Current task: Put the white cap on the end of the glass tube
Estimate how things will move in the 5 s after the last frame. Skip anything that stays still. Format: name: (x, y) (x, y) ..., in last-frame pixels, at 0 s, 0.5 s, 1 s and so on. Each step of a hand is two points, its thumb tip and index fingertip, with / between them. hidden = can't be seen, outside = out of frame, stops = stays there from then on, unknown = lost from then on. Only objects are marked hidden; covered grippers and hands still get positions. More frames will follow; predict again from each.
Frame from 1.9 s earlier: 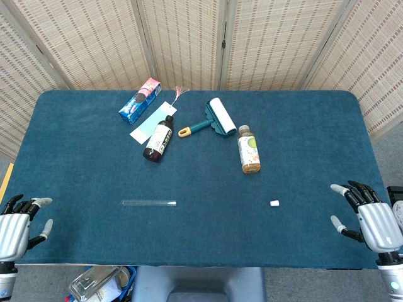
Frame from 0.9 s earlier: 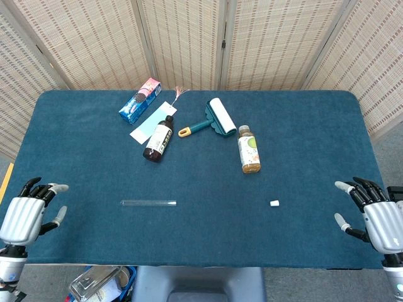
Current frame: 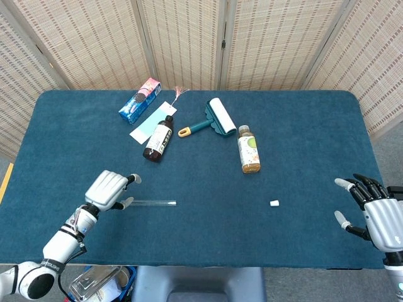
clear glass tube: (149, 203) (149, 203) (149, 203) (149, 203) (148, 203) (147, 202) (136, 196) (113, 186) (111, 194) (113, 201) (112, 204)
left robot hand: (132, 199)/(139, 181) (143, 205)/(146, 192) (151, 208)/(155, 197) (154, 207)/(157, 197) (154, 206)/(155, 198) (152, 206)/(153, 199) (143, 200)/(143, 192) (122, 191)/(122, 182) (120, 199)/(120, 191) (122, 206)/(122, 198) (121, 208)/(121, 199)
right robot hand: (336, 212)/(336, 181) (337, 212)/(336, 181) (337, 212)/(337, 181) (339, 212)/(338, 181) (339, 211)/(338, 180) (339, 211)/(338, 180) (342, 209)/(341, 178) (339, 203)/(331, 177) (316, 205)/(303, 190) (297, 208)/(284, 198) (292, 210)/(280, 201)

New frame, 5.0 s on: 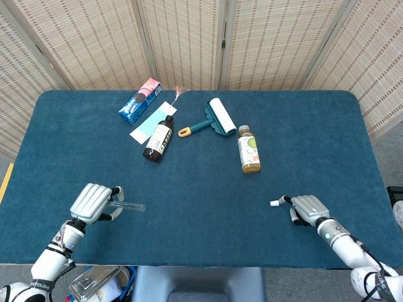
clear glass tube: (112, 204) (112, 204) (111, 204) (110, 203) (110, 205) (110, 207) (111, 208) (110, 208) (109, 208) (111, 197) (133, 188)
small white cap: (275, 203) (270, 203) (268, 203) (268, 203) (268, 203) (268, 203) (268, 203) (268, 203) (268, 203) (261, 196) (234, 181)
left robot hand: (121, 208)/(121, 199) (120, 209)/(120, 200) (120, 208)/(120, 200) (119, 208)/(119, 199) (118, 210)/(118, 201) (118, 212)/(118, 203) (119, 212)/(119, 204) (119, 212)/(119, 204) (118, 212)/(118, 204) (122, 201)/(122, 192) (145, 192)/(145, 183)
right robot hand: (292, 210)/(280, 201) (286, 210)/(274, 202) (286, 206)/(274, 195) (289, 201)/(278, 179) (281, 204)/(274, 188) (276, 208)/(271, 196) (273, 208)/(269, 198) (271, 207)/(267, 198) (269, 206)/(267, 199) (263, 199)/(260, 191) (238, 185)/(234, 175)

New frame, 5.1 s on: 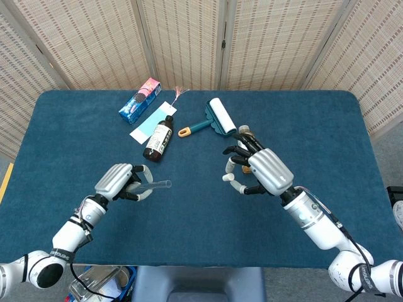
clear glass tube: (139, 187) (154, 192) (158, 194) (159, 194) (159, 195) (159, 196) (158, 197) (156, 197) (153, 195) (151, 192) (157, 190)
small white cap: (228, 177) (208, 182) (200, 188) (195, 190) (192, 190) (189, 191) (187, 191) (186, 192) (184, 193) (181, 195) (185, 198)
left robot hand: (150, 191)/(150, 181) (165, 196)/(165, 186) (169, 198)/(169, 188) (170, 198)/(170, 188) (171, 199)/(171, 189) (171, 200)/(171, 191) (171, 200)/(171, 191) (169, 200)/(169, 191) (165, 199)/(165, 190) (159, 197)/(161, 189) (162, 196)/(164, 187)
right robot hand: (232, 182)/(228, 172) (213, 187)/(208, 177) (204, 192)/(199, 182) (198, 194)/(194, 184) (195, 195)/(190, 184) (193, 195)/(188, 185) (190, 196)/(185, 186) (190, 197)/(185, 187) (194, 200)/(184, 178) (211, 198)/(195, 157) (232, 190)/(220, 147)

